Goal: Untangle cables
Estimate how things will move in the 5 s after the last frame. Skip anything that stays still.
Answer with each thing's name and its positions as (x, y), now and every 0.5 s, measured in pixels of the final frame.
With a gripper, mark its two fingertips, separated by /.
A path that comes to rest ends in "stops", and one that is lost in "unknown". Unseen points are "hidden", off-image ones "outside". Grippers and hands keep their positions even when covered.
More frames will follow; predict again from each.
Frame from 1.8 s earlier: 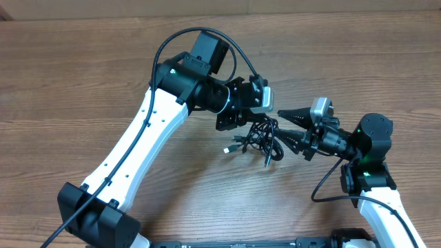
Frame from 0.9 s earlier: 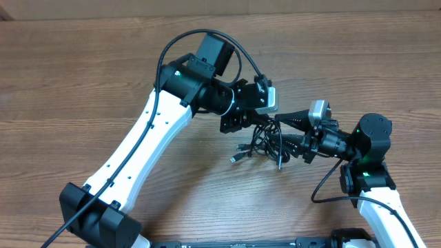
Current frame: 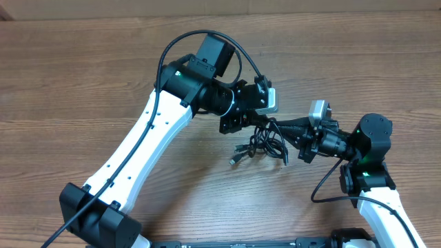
black cable bundle: (265, 143) (267, 136) (267, 138) (267, 141) (266, 142) (266, 143) (267, 139) (280, 134) (267, 135) (276, 134) (280, 135)
robot's left gripper: (266, 121)/(266, 123) (261, 116)/(262, 118) (260, 105)/(264, 129) (261, 108)/(264, 127) (265, 119)/(265, 119) (265, 120)/(265, 120) (261, 114)/(261, 114) (256, 106)/(256, 107) (259, 95)/(259, 123) (264, 98)/(263, 133) (276, 100)/(272, 137)
robot's right gripper: (272, 125)/(272, 125) (272, 124)/(272, 124) (272, 125)/(272, 125) (271, 128)/(271, 128) (271, 128)/(271, 128) (271, 128)/(271, 128) (273, 122)/(273, 122) (284, 116)/(284, 116) (284, 116)/(284, 116) (288, 111)/(288, 111) (290, 110)/(290, 110)

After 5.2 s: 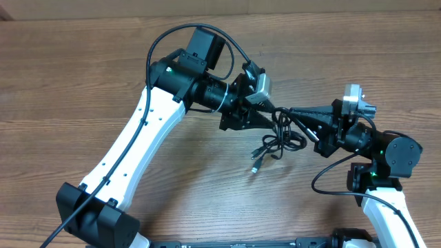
black cable bundle: (280, 136) (280, 136) (278, 137) (277, 136) (271, 136) (260, 135) (258, 148) (264, 148) (270, 148) stops
robot's left gripper: (275, 111)/(274, 124) (276, 106)/(273, 131) (276, 117)/(276, 122) (276, 120)/(276, 120) (269, 116)/(269, 117) (260, 125)/(260, 125) (263, 136)/(263, 136) (269, 136)/(269, 137) (273, 135)/(273, 135) (275, 134)/(275, 134) (261, 113)/(261, 114)
robot's right gripper: (290, 110)/(290, 110) (290, 110)/(290, 110) (290, 111)/(290, 111) (289, 111)/(289, 111) (289, 110)/(290, 110) (286, 117)/(289, 105) (281, 138)/(284, 118) (281, 144)/(281, 131) (281, 145)/(281, 132) (282, 137)/(282, 137) (282, 136)/(282, 136)

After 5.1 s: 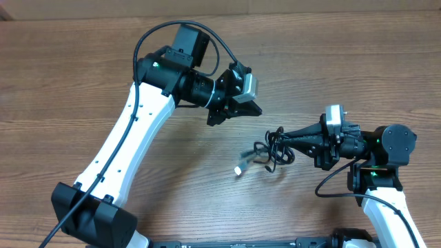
black cable bundle: (272, 149) (272, 142) (273, 140) (274, 142) (277, 144) (278, 141) (278, 139) (276, 138) (270, 134) (269, 132) (263, 124)
robot's left gripper: (261, 113)/(261, 113) (267, 111)/(265, 130) (271, 110)/(267, 131) (284, 122)/(280, 139) (280, 119)/(277, 139) (278, 120)/(276, 134) (278, 125)/(278, 126) (277, 124)/(277, 124) (272, 119)/(272, 120) (271, 118)/(271, 118) (261, 106)/(261, 107)
robot's right gripper: (282, 137)/(282, 137) (283, 128)/(283, 128) (287, 119)/(287, 119) (286, 119)/(286, 119) (287, 119)/(287, 119) (287, 119)/(287, 118) (287, 118)/(287, 117) (287, 117)/(287, 117) (285, 120)/(286, 114) (283, 128)/(288, 107) (283, 126)/(287, 109)

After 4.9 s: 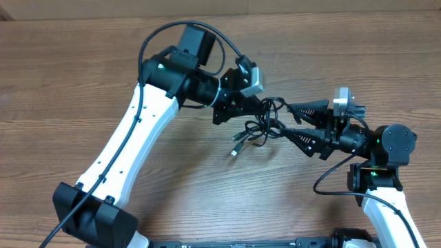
black cable bundle: (264, 125) (261, 118) (266, 114) (268, 106) (270, 97) (266, 102) (274, 105) (278, 114) (280, 118) (281, 114) (279, 113)
robot's left gripper: (263, 109)/(263, 109) (259, 104)/(259, 105) (264, 104)/(264, 104) (263, 93)/(263, 93) (266, 82)/(266, 82) (267, 86)/(267, 87) (273, 86)/(273, 86) (281, 86)/(283, 101) (281, 88)/(283, 107) (272, 81)/(277, 102) (273, 85)/(276, 95)
robot's right gripper: (283, 128)/(288, 108) (285, 117)/(286, 117) (285, 117)/(285, 117) (285, 117)/(285, 117) (285, 113)/(285, 113) (284, 112)/(284, 112) (284, 112)/(284, 112) (283, 112)/(283, 112) (283, 111)/(283, 111) (284, 111)/(284, 111) (282, 115)/(282, 115)

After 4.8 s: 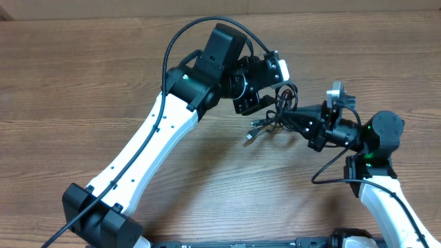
black cable bundle: (280, 112) (277, 115) (274, 117) (273, 119) (273, 120) (272, 119) (268, 119) (263, 137) (260, 149) (268, 143) (269, 147)
robot's left gripper: (269, 77)/(276, 101) (272, 84)/(273, 91) (272, 84)/(276, 104) (273, 96)/(274, 101) (274, 99)/(274, 99) (275, 99)/(275, 99) (271, 100)/(271, 100) (260, 122)/(260, 122) (256, 133)/(256, 133) (262, 127)/(262, 127) (269, 132)/(269, 132)
robot's right gripper: (283, 112)/(283, 112) (282, 117)/(282, 117) (281, 120)/(281, 120) (281, 123)/(281, 123) (281, 123)/(281, 123) (281, 129)/(282, 119) (280, 138)/(282, 112) (280, 140)/(282, 110) (282, 136)/(287, 109) (284, 137)/(288, 111) (284, 140)/(286, 114)

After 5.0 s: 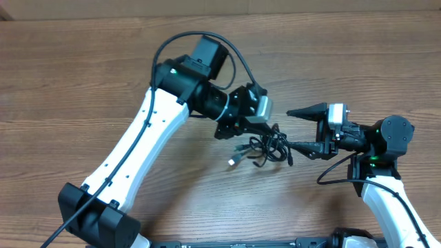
black cable bundle: (269, 147) (273, 146) (275, 147) (273, 139) (272, 127) (266, 105) (268, 116) (263, 138) (259, 182) stops
robot's left gripper: (269, 132)/(269, 132) (270, 130)/(270, 130) (271, 127)/(271, 127) (275, 115)/(275, 115) (277, 95)/(277, 95) (259, 77)/(259, 77) (268, 102)/(268, 102) (269, 105)/(269, 105) (269, 104)/(269, 104) (245, 113)/(253, 124) (247, 127)/(253, 152)
robot's right gripper: (284, 140)/(286, 114) (283, 138)/(284, 125) (284, 134)/(284, 133) (284, 133)/(284, 133) (284, 127)/(284, 127) (283, 133)/(283, 133) (283, 145)/(284, 121) (283, 139)/(285, 116) (282, 129)/(287, 108) (282, 124)/(289, 103) (295, 100)/(311, 93)

